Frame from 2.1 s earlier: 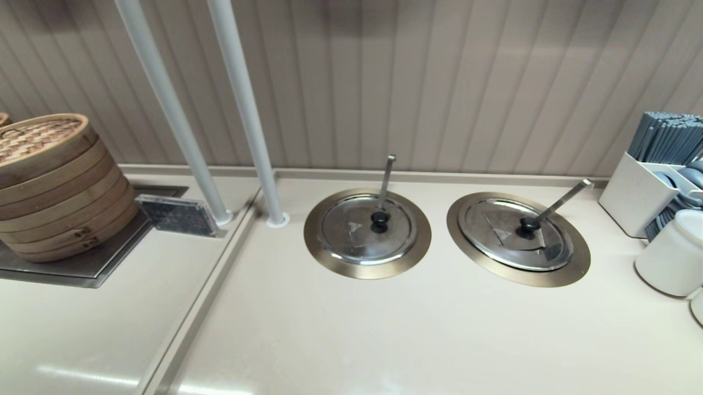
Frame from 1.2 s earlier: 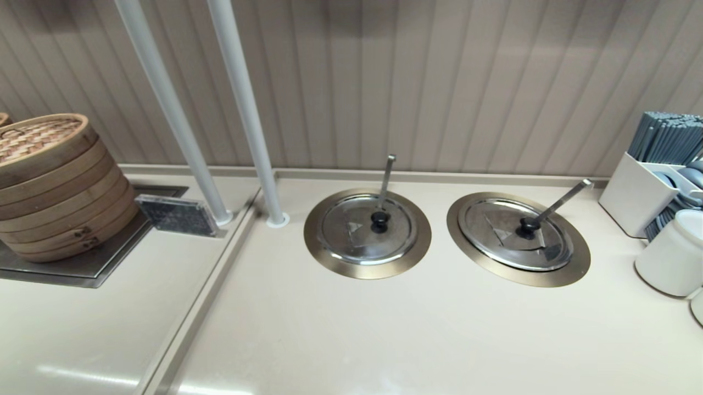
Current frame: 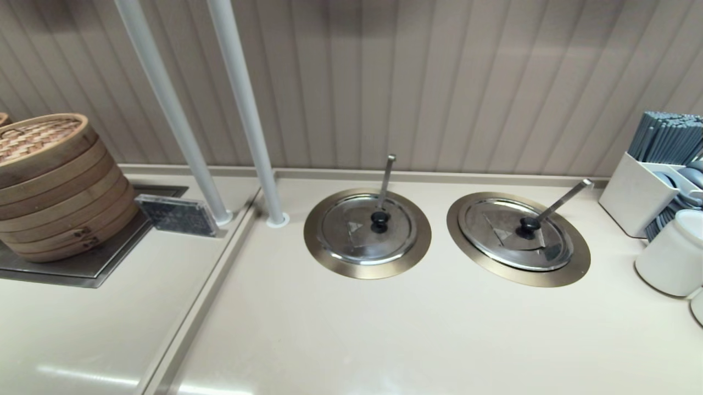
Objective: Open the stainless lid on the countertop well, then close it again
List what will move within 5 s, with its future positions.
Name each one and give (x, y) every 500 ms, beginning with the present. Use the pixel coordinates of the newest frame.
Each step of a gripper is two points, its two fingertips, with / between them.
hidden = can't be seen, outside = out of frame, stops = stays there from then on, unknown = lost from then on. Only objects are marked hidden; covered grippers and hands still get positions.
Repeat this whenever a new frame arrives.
robot's right gripper: outside (631, 282)/(632, 282) (572, 235)/(573, 235) (540, 233)/(562, 234) (523, 239)/(561, 240) (512, 219)/(551, 219) (503, 216)/(539, 216) (515, 210)/(551, 213) (515, 204)/(549, 208) (515, 207)/(548, 211) (513, 210)/(546, 214)

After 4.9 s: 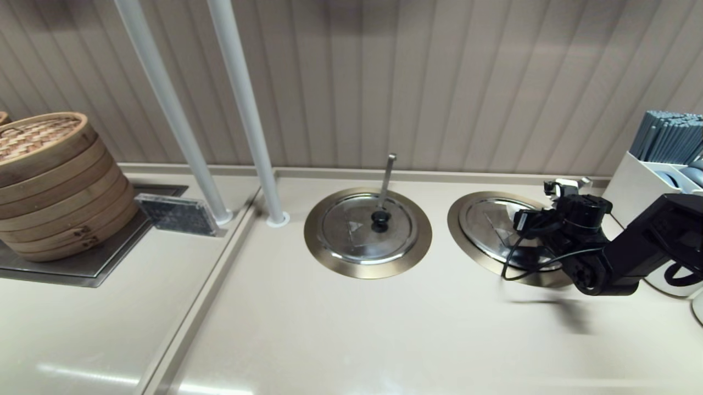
stainless lid with black knob: (517, 230) (517, 230) (517, 230) (517, 230) (517, 230) (517, 230) (515, 226) (511, 219) (505, 213) (492, 212) (481, 221)
robot's right gripper: (514, 209)/(546, 213) (510, 215)/(542, 219) (507, 217)/(538, 222) (505, 216)/(537, 221) (504, 212)/(536, 217) (504, 207)/(536, 212) (503, 202)/(536, 207) (493, 197)/(527, 202) (484, 194)/(518, 198) (468, 195)/(503, 199) (466, 185)/(503, 189)

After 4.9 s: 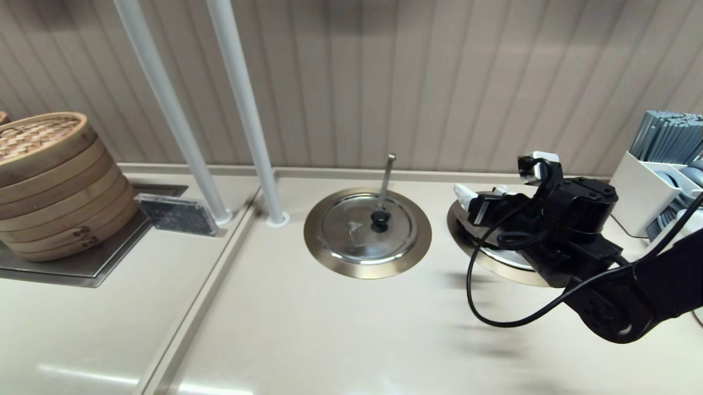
long-handled metal ladle: hidden hidden (549, 212) (546, 214) (535, 215) (529, 214) (532, 212) (539, 208) (544, 199) (552, 199) (560, 200)
robot's right gripper: (461, 188)/(498, 191) (513, 165)/(551, 172) (532, 198)/(570, 205) (530, 206)/(565, 214) (529, 191)/(560, 199) (524, 195)/(554, 203) (537, 196)/(540, 197) (540, 194)/(542, 194) (541, 173)/(542, 174) (536, 160)/(538, 160) (557, 168)/(558, 169)

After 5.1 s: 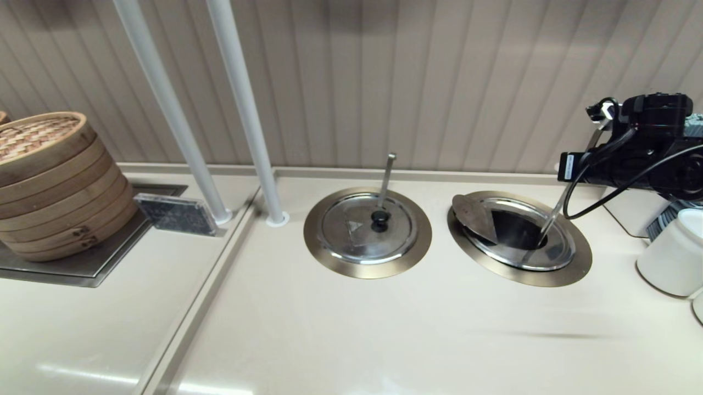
long-handled metal ladle: (561, 199) (560, 197) (533, 192) (565, 200) (556, 201) (538, 201) (568, 200) (551, 199) (540, 201) (536, 208) (539, 211)
robot's right gripper: (560, 168)/(562, 168) (561, 163)/(562, 163) (535, 160)/(537, 160) (564, 174)/(566, 175) (559, 167)/(561, 167) (531, 168)/(532, 168) (563, 178)/(565, 178) (555, 169)/(557, 169) (539, 179)/(540, 179) (540, 184)/(541, 185) (531, 184)/(552, 187)

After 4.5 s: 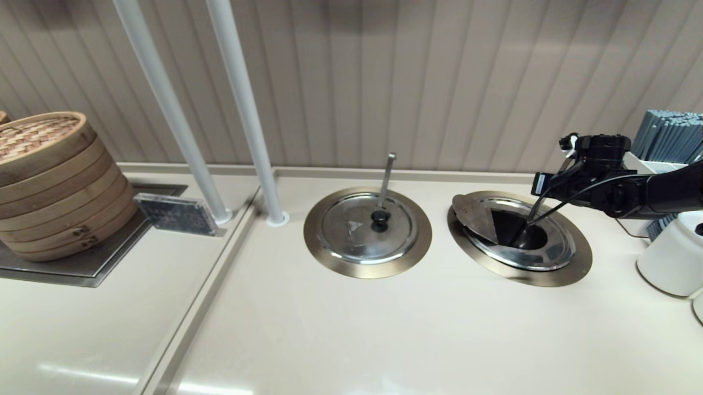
stainless lid with black knob: (475, 218) (475, 218) (475, 218) (475, 218) (475, 218) (475, 218) (475, 218) (475, 218) (475, 218) (478, 215) (489, 210)
long-handled metal ladle: (536, 208) (539, 211) (542, 214) (544, 215) (547, 214) stops
robot's right gripper: (540, 185)/(541, 185) (530, 184)/(553, 187) (517, 204)/(553, 210) (525, 212)/(567, 221) (501, 202)/(550, 202) (473, 223)/(523, 204) (453, 240)/(497, 215) (447, 240)/(487, 216) (452, 230)/(494, 207) (462, 220)/(505, 199) (475, 204)/(521, 185)

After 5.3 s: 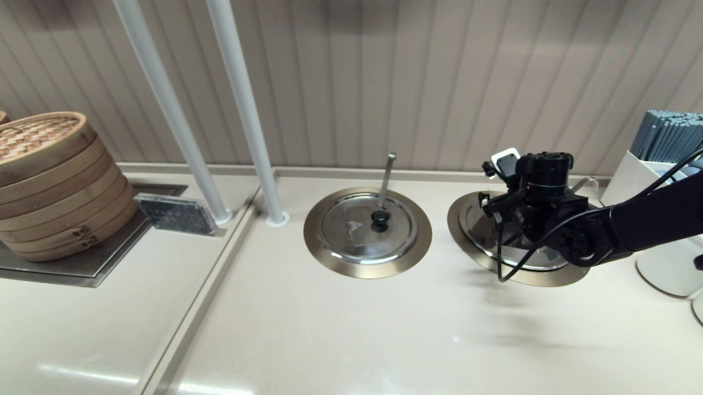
stainless lid with black knob: (498, 211) (513, 222) (517, 232) stops
robot's right gripper: (489, 202)/(537, 184) (535, 213)/(591, 194) (553, 200)/(618, 185) (565, 209)/(620, 210) (663, 251)/(669, 251) outside outside outside outside outside outside

